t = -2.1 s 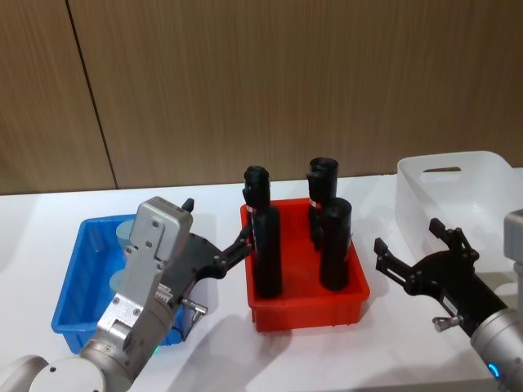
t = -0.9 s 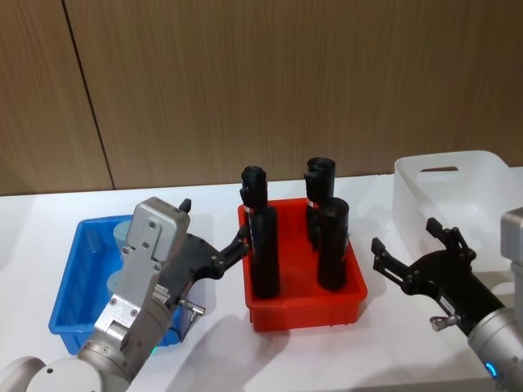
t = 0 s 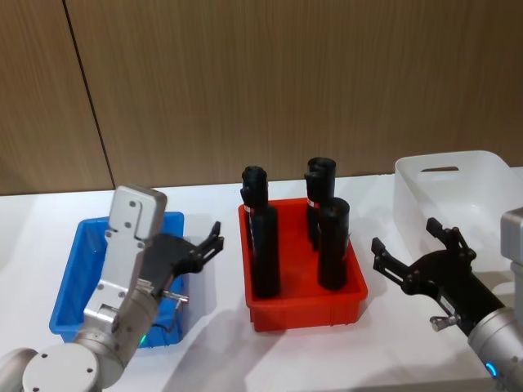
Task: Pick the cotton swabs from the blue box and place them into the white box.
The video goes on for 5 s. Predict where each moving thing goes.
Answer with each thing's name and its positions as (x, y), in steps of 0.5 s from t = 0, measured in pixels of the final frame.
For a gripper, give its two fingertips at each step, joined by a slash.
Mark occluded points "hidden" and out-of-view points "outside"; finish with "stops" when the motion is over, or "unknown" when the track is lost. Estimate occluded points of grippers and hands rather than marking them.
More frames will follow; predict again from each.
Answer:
cotton swab jar with blue lid: hidden (127, 294) (127, 294) (127, 294) (127, 294) (127, 294) (130, 293) (137, 266) (161, 229) (196, 211) (229, 203)
robot's left gripper: (162, 216)/(216, 231) (120, 238)/(173, 244) (99, 261)/(150, 263) (96, 273)/(146, 273) (100, 277)/(149, 277) (106, 282)/(153, 282) (114, 284)/(146, 284) (117, 255)/(150, 258) (147, 208)/(180, 216) (182, 189)/(214, 199) (214, 183)/(245, 192)

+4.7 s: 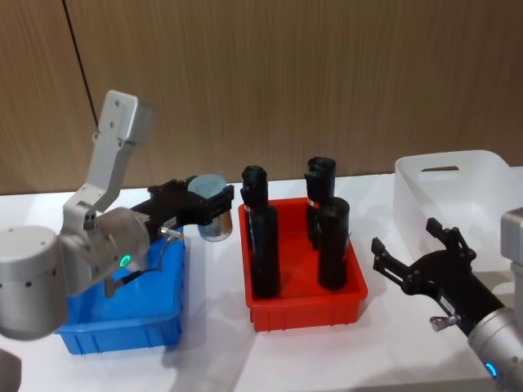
cotton swab jar with blue lid: (210, 207) (241, 199) (253, 194) (262, 190) stops
robot's left gripper: (197, 187)/(228, 196) (228, 178)/(258, 188) (245, 170)/(274, 181) (250, 167)/(279, 179) stops
robot's right gripper: (376, 241)/(428, 222) (376, 241)/(428, 222) (376, 241)/(428, 222) (364, 243)/(414, 221) (341, 243)/(385, 220) (312, 236)/(353, 216) (285, 225)/(324, 206) (262, 225)/(300, 205) (250, 219)/(288, 197) (243, 215)/(282, 194) (238, 211)/(276, 190)

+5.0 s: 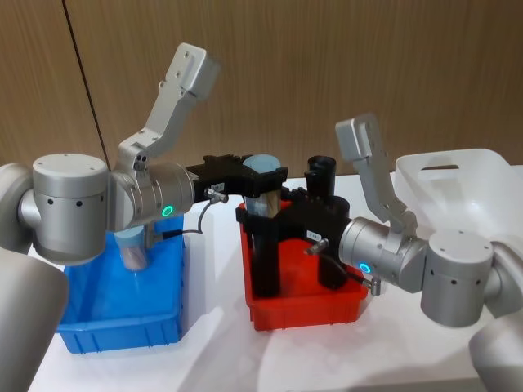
cotton swab jar with blue lid: (262, 189) (262, 189) (263, 185) (266, 183) (289, 178) (323, 172) (371, 161) (423, 151) (461, 160) (484, 181) (488, 209)
robot's right gripper: (238, 211)/(276, 190) (240, 201)/(268, 186) (241, 195)/(266, 182) (242, 192)/(267, 179) (260, 186)/(286, 175) (302, 176)/(329, 167) (351, 165)/(380, 158) (405, 151)/(435, 146) (442, 160)/(474, 156) (461, 187)/(492, 184) (468, 214)/(499, 211)

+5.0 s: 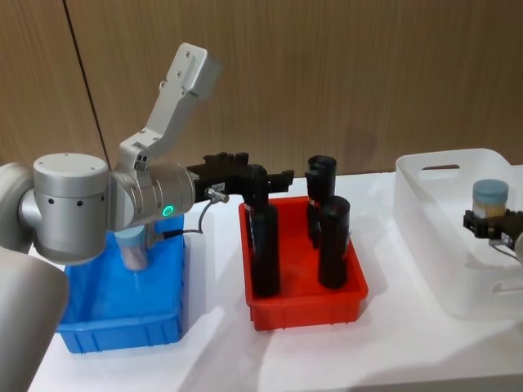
cotton swab jar with blue lid: (488, 209) (504, 273) stops
robot's left gripper: (245, 164)/(288, 181) (245, 164)/(288, 181) (245, 164)/(288, 181) (245, 164)/(288, 181) (245, 164)/(288, 181) (245, 164)/(288, 181) (245, 164)/(288, 181) (244, 164)/(287, 182) (228, 175)/(272, 196) (212, 187)/(259, 210) (197, 200)/(247, 224)
robot's right gripper: (468, 214)/(499, 211) (464, 222)/(511, 219) (469, 205)/(518, 202) (478, 175)/outside (485, 155)/outside (488, 149)/outside (489, 147)/outside (488, 148)/outside (440, 182)/(496, 172) (385, 232)/(438, 214) (376, 241)/(428, 222)

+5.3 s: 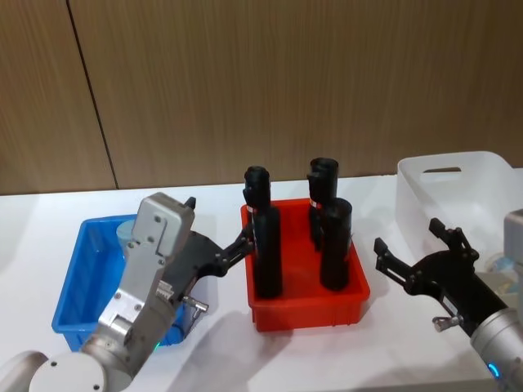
black roll of garbage bags: (334, 243) (334, 243) (334, 243) (334, 243) (334, 243) (334, 243) (334, 243) (334, 243) (332, 243) (334, 231) (345, 198)
robot's right gripper: (376, 241)/(428, 222) (376, 241)/(428, 222) (376, 241)/(427, 222) (375, 239)/(419, 221) (364, 240)/(401, 221) (341, 240)/(375, 218) (324, 234)/(357, 211) (313, 227)/(345, 205) (306, 223)/(332, 205) (312, 212)/(329, 200) (326, 174)/(344, 163)

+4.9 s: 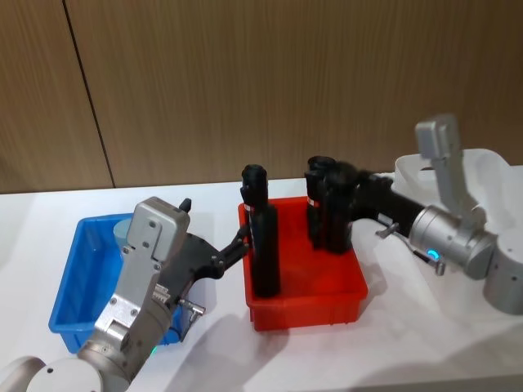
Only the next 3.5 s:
black roll of garbage bags: (339, 208) (381, 160) (429, 151) (465, 198) (474, 223) (473, 229) (476, 230) (477, 230)
robot's right gripper: (322, 183)/(340, 171) (363, 126)/(384, 115) (422, 93)/(447, 84) (472, 108)/(500, 100) (478, 120)/outside (484, 121)/outside stops

